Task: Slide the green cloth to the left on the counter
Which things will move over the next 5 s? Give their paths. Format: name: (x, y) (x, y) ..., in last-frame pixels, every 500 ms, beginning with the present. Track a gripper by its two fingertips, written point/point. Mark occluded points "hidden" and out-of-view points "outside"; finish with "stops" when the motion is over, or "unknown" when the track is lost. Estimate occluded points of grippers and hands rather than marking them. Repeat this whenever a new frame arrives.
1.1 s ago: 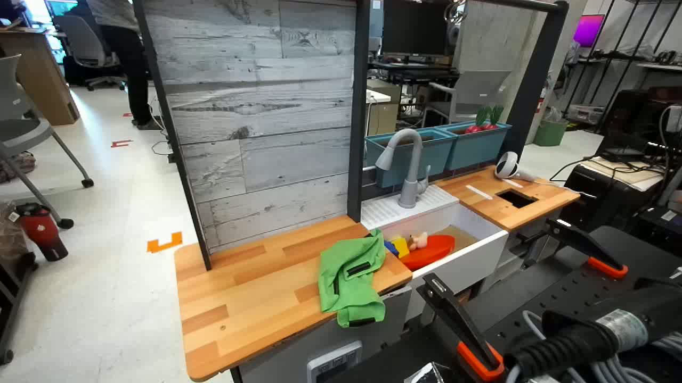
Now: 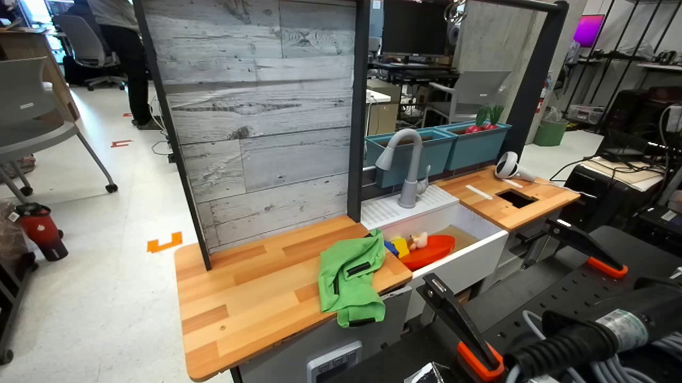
green cloth: (352, 278) (352, 278) (352, 278) (352, 278) (352, 279) (344, 280) (314, 284) (292, 293) (266, 305) (250, 313) (238, 314)
gripper: outside (398, 118)/(342, 113) (389, 198)/(342, 205) (382, 233)/(340, 241) (381, 257)/(340, 267) (370, 264)/(331, 276) (339, 266)/(299, 281) (314, 277)/(273, 296) (288, 286)/(245, 309) (277, 291)/(231, 316) (261, 274)/(211, 298)

